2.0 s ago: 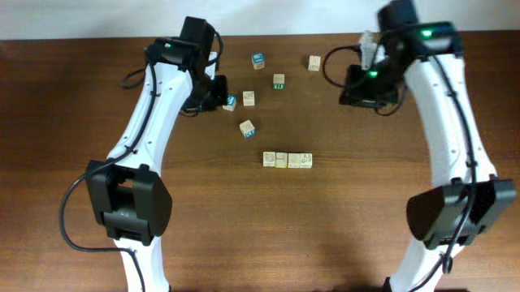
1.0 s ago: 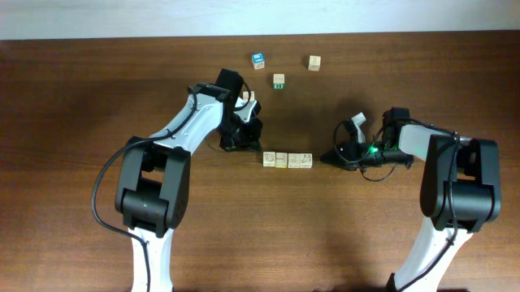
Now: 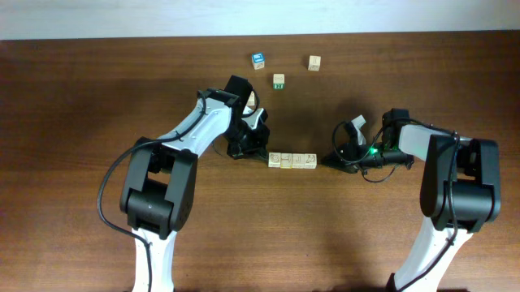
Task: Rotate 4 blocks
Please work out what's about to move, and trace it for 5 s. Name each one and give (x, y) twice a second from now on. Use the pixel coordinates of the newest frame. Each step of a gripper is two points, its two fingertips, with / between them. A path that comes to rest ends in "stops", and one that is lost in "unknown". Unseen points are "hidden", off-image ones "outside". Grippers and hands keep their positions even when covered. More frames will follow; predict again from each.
wooden letter block: (275, 160) (274, 159) (273, 157) (275, 158) (276, 158) (274, 157) (269, 156) (265, 154) (256, 153) (249, 154) (248, 155)
wooden block with yellow edge: (286, 161) (286, 160) (285, 159) (287, 159) (288, 160) (286, 159) (281, 157) (276, 155) (266, 152) (258, 151) (252, 151)
wooden letter block: (298, 161) (298, 161) (297, 160) (298, 160) (300, 160) (297, 160) (292, 159) (288, 155) (278, 150) (267, 147) (255, 146)
wooden block with green B: (310, 161) (310, 161) (309, 161) (311, 159) (312, 161) (310, 161) (304, 159) (300, 155) (289, 148) (276, 144) (258, 141)
robot's left gripper: (269, 158)/(269, 158) (269, 157)/(269, 157) (268, 155)/(268, 155) (270, 155)/(270, 155) (271, 156)/(271, 156) (271, 156)/(271, 156) (264, 153)/(264, 153) (261, 153)/(261, 153) (253, 154)/(253, 154) (244, 157)/(244, 157) (241, 158)/(241, 158)
robot's right gripper: (323, 162)/(323, 162) (317, 163)/(317, 163) (316, 163)/(316, 163) (318, 160)/(318, 160) (318, 164)/(319, 164) (319, 165)/(319, 165) (310, 166)/(310, 166) (307, 159)/(307, 159) (297, 151)/(297, 151) (281, 146)/(282, 146) (259, 143)/(259, 143)

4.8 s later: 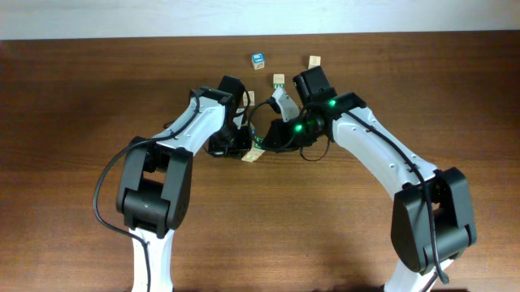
wooden letter block: (258, 146) (250, 146) (246, 147) stops
wooden block with green B: (262, 142) (252, 140) (246, 141) stops
robot's left gripper: (242, 157)/(242, 157) (228, 156)/(228, 156) (191, 149)/(191, 149) (187, 148)/(187, 148) (185, 148)/(185, 148) (130, 96)/(158, 94) (117, 104)/(167, 100) (117, 104)/(167, 101) (117, 104)/(167, 100) (117, 104)/(167, 100) (101, 109)/(155, 108)
robot's right gripper: (262, 147)/(263, 147) (252, 143)/(252, 143) (245, 139)/(245, 139) (240, 139)/(245, 138) (229, 132)/(239, 130) (315, 69)/(364, 60) (408, 78)/(479, 75) (397, 93)/(456, 86) (365, 178)/(410, 173) stops

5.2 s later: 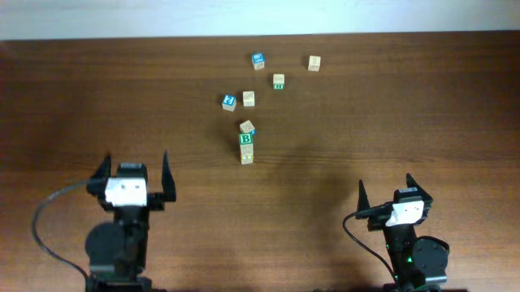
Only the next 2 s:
robot's left gripper: (111, 153)/(163, 153) (114, 187)/(161, 183) stops

